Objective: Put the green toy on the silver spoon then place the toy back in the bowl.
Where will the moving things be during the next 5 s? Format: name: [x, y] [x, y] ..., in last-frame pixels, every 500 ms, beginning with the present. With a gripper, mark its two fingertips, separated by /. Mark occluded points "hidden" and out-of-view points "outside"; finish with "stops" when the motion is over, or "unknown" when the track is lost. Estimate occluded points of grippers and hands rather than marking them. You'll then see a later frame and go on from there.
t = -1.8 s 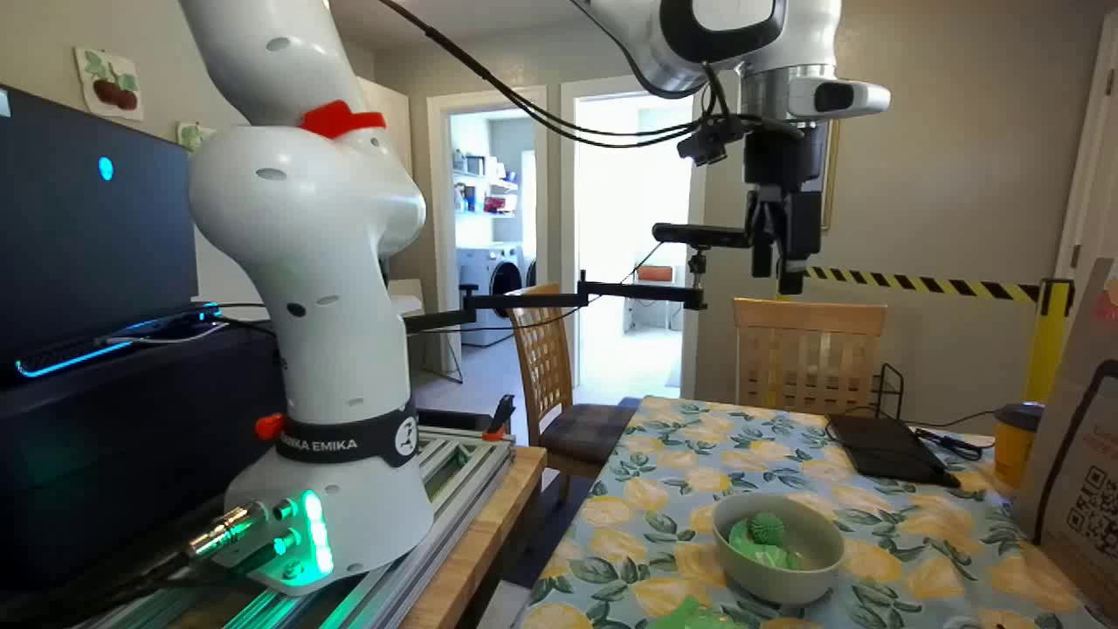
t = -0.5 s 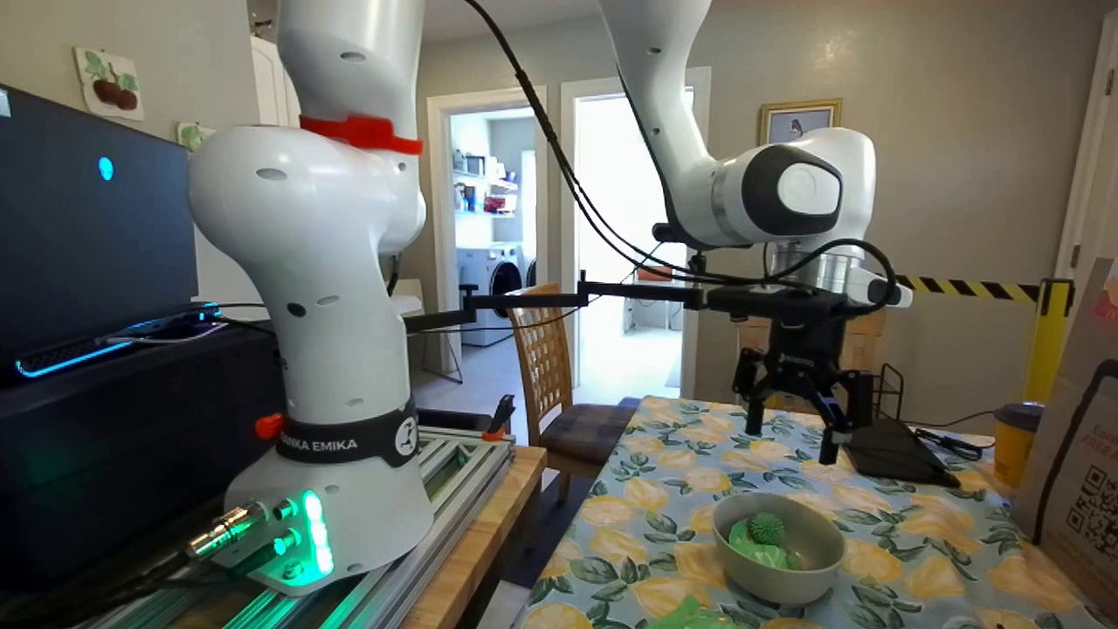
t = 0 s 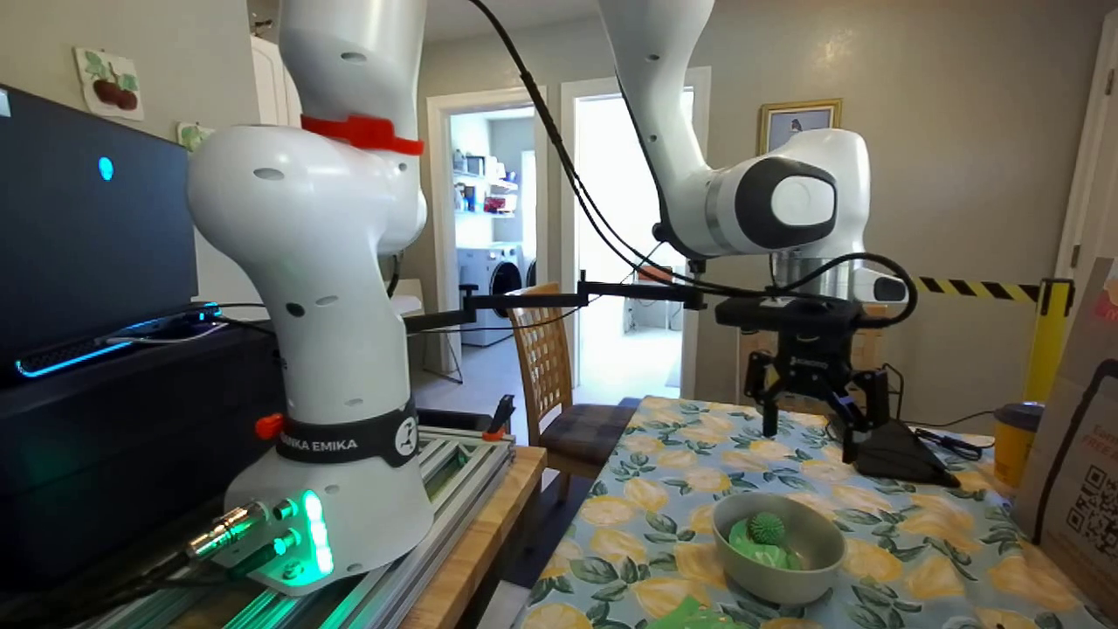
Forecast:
gripper: [850, 459]/[774, 437] [833, 469]/[760, 450] [810, 496]/[740, 469] [799, 512]/[729, 480] [818, 526]/[744, 491] [820, 533]/[747, 497] [813, 539]/[742, 503] [814, 543]/[745, 510] [790, 539]/[761, 526] [787, 531]/[785, 530] [787, 514]/[785, 513]

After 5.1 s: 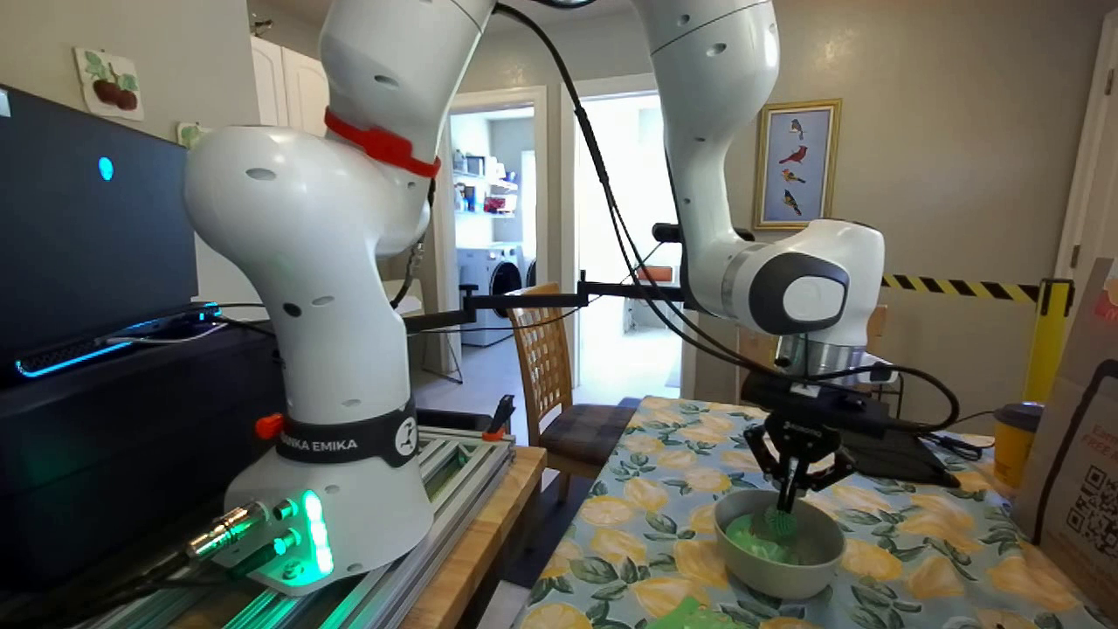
green spiky toy: [781, 522] [791, 480] [811, 484] [815, 487] [868, 523] [918, 576] [954, 622] hidden hidden hidden hidden
gripper: [788, 509]/[785, 508] [795, 466]/[793, 465] [818, 471]/[815, 470] [817, 469]/[814, 469] [876, 510]/[873, 508] [922, 559]/[918, 557] [970, 626]/[966, 623] outside outside stops

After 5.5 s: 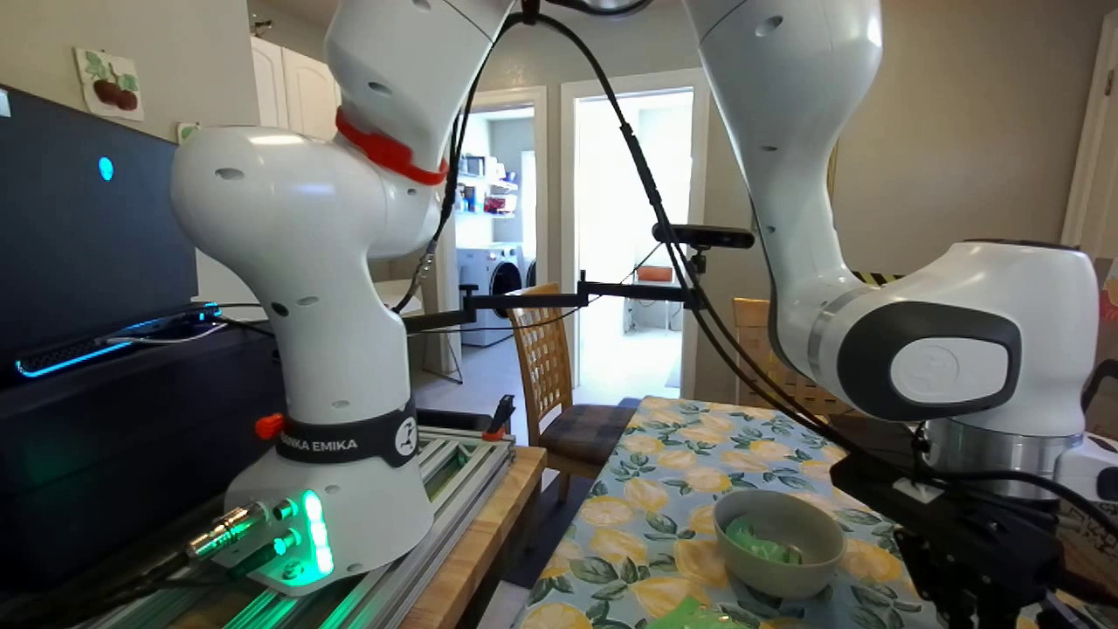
gripper: outside outside/[927, 626] outside/[904, 602] outside outside outside outside outside outside outside outside

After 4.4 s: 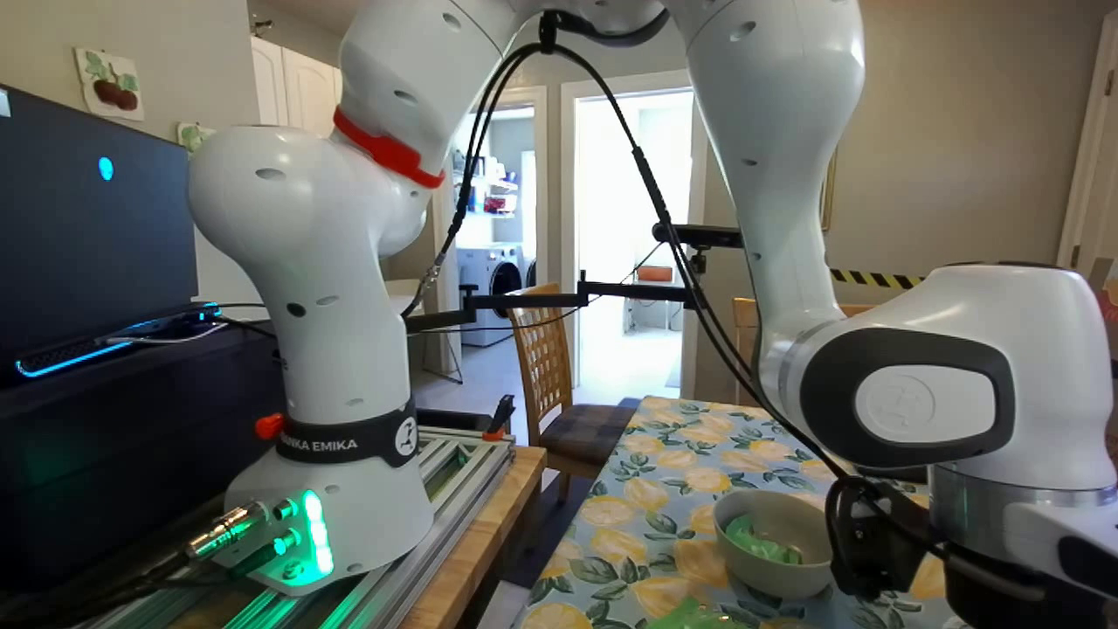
gripper: outside outside outside outside outside outside outside outside outside outside/[920, 572] outside/[832, 556]

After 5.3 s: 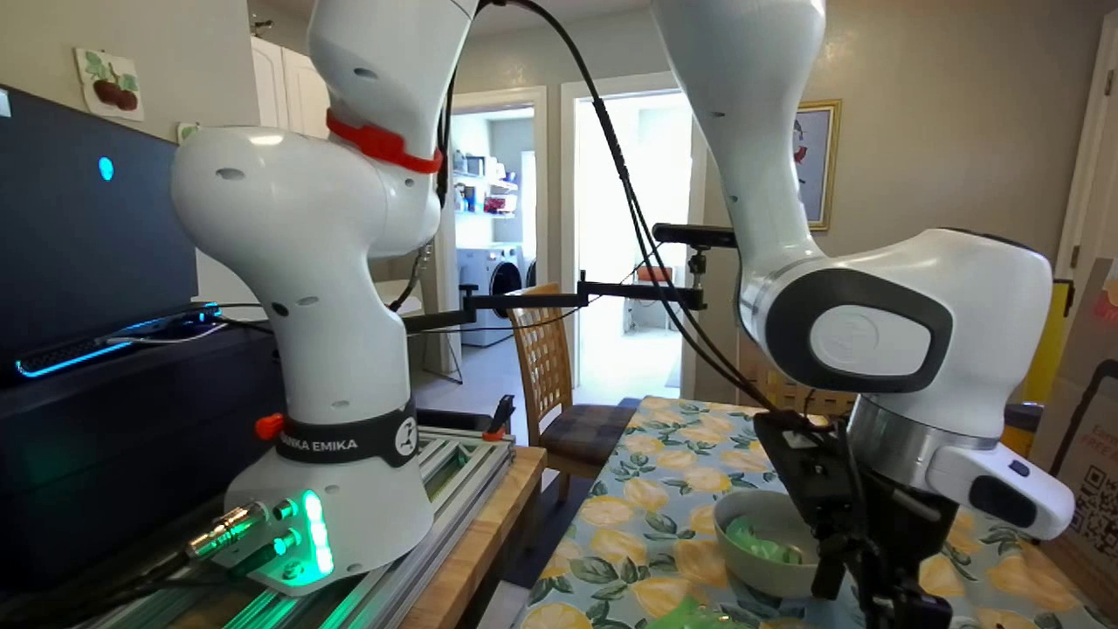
gripper: outside/[823, 598] outside/[841, 619] outside/[836, 620] outside outside outside outside outside outside outside outside

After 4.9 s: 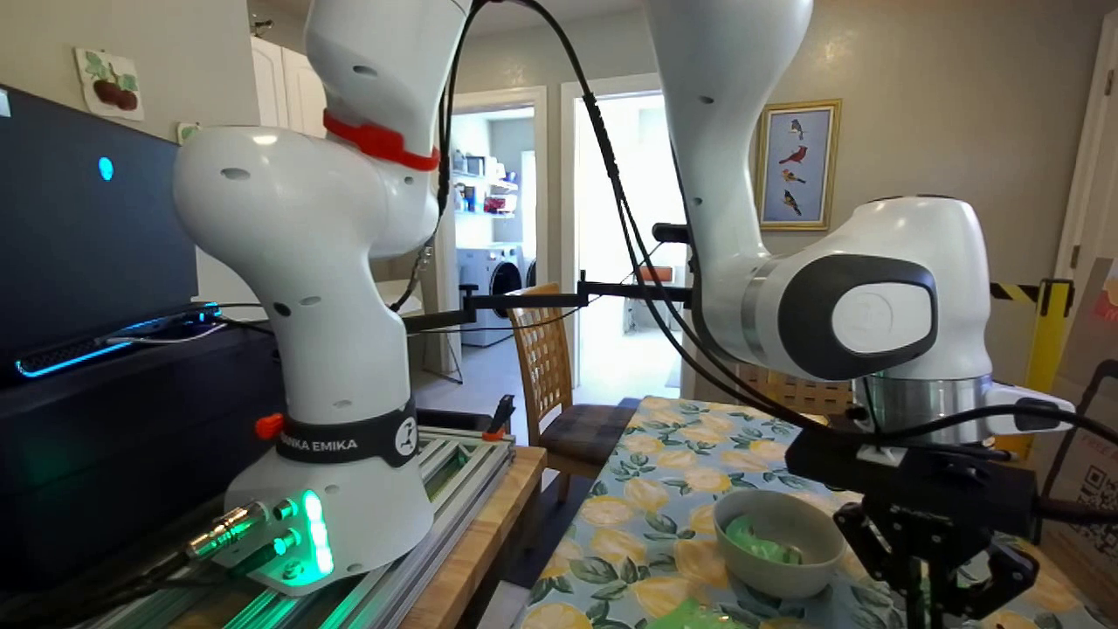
silver spoon: hidden [912, 616] [887, 605] [867, 595] [847, 585] [830, 579] [816, 574] [803, 569] [791, 558] [779, 546] [767, 535]
gripper: outside [929, 616]/[913, 611] [908, 593]/[893, 589] [889, 580]/[875, 576] [867, 567]/[854, 564] [849, 560]/[836, 557] [833, 553]/[821, 551] [818, 557]/[806, 555] [803, 559]/[791, 557] [789, 542]/[776, 541] [778, 536]/[765, 534]

